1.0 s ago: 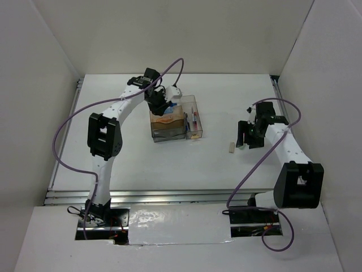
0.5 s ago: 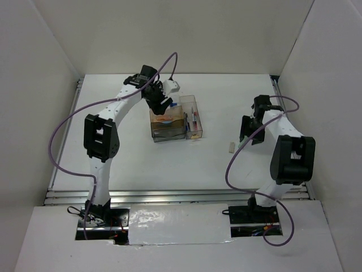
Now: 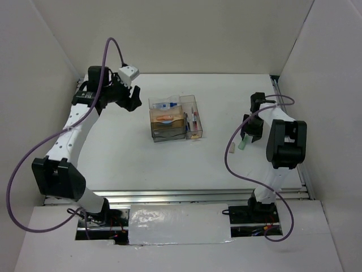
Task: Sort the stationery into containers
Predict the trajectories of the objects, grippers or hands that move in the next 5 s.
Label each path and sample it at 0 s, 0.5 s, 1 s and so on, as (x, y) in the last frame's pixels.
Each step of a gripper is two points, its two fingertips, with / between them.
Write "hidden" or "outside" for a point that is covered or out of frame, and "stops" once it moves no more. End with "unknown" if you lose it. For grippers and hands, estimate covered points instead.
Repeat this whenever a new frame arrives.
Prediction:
light green highlighter: (244, 142) (242, 136) (220, 106) (181, 99) (175, 110) (171, 119) stops
robot's left gripper: (131, 95)/(142, 103) (126, 104)/(138, 112) (129, 111)/(140, 119) (125, 107)/(138, 113) (125, 108)/(137, 114) (124, 107)/(137, 114) (115, 104)/(132, 109) (110, 113)/(128, 114) (108, 117)/(127, 118) (109, 118)/(127, 119) (111, 119)/(128, 120)
robot's right gripper: (243, 140)/(252, 142) (244, 139)/(247, 139) (214, 94)/(218, 93) (174, 95)/(177, 92) (168, 105)/(170, 102) (167, 110)/(174, 103) (221, 92)/(231, 91) (232, 125)/(242, 127) (230, 134)/(239, 137) (228, 142)/(237, 144) (227, 146)/(234, 146)

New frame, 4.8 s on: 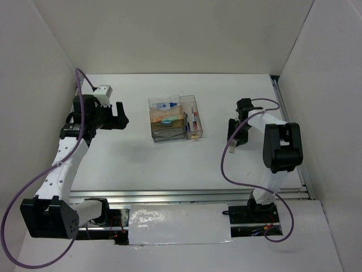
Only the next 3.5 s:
small beige eraser: (232, 147) (225, 134) hidden hidden hidden (167, 135) stops
robot's left gripper: (110, 119)/(128, 120) (111, 119)/(129, 120) (114, 119)/(131, 121) (114, 119)/(131, 121) (113, 118)/(130, 120) (110, 113)/(128, 114) (105, 122)/(123, 123) (99, 137)/(117, 140)
robot's right gripper: (228, 143)/(236, 145) (230, 147)/(230, 147) (191, 105)/(193, 103) (166, 120)/(167, 118) (168, 123)/(169, 121) (170, 123)/(177, 113) (237, 113)/(250, 110) (246, 135)/(259, 135)

